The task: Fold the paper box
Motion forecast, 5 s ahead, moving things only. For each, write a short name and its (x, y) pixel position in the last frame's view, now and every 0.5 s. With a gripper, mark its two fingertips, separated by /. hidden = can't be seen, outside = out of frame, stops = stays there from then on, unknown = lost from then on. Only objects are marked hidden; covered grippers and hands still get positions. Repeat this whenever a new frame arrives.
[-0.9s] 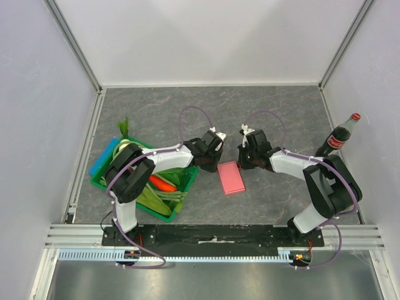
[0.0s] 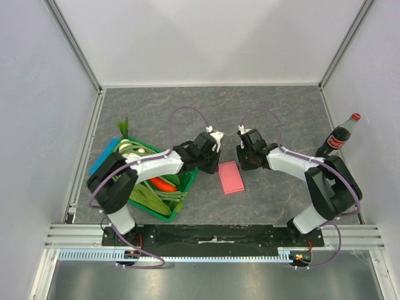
pink paper box: (231, 178) (231, 178) (229, 171) (223, 154) (220, 146) (220, 146) (227, 148) (245, 154) (265, 171) (280, 185) (286, 191)
robot's left gripper: (215, 169)/(217, 169) (208, 163)/(215, 165) (211, 162)/(219, 166) (196, 163)/(203, 167) (187, 162)/(195, 167) (184, 165)/(192, 170) stops
robot's right gripper: (239, 168)/(244, 167) (238, 180)/(253, 180) (233, 190)/(238, 194) (230, 130)/(241, 133) (212, 157)/(225, 146) (215, 156)/(224, 146) (215, 150)/(222, 143) (234, 148)/(241, 147) (258, 168)/(265, 170) (282, 183)/(285, 186) (278, 162)/(290, 169)

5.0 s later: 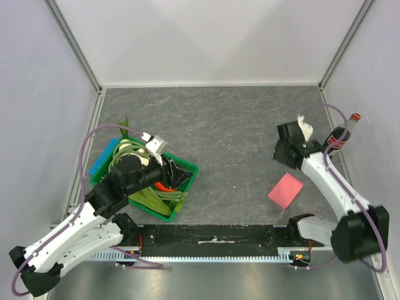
pink paper box: (286, 191) (286, 191) (290, 195) (292, 198) (292, 199) (292, 199) (292, 203) (292, 206) stops
robot's right gripper: (277, 158)/(287, 163) (279, 166)/(281, 167) (289, 179)/(290, 180) (281, 166)/(296, 172) (279, 176)/(293, 177) (279, 185)/(294, 186) (279, 193)/(295, 193) (277, 194)/(292, 192) (277, 197)/(290, 196) (281, 191)/(296, 193) (285, 191)/(299, 196)

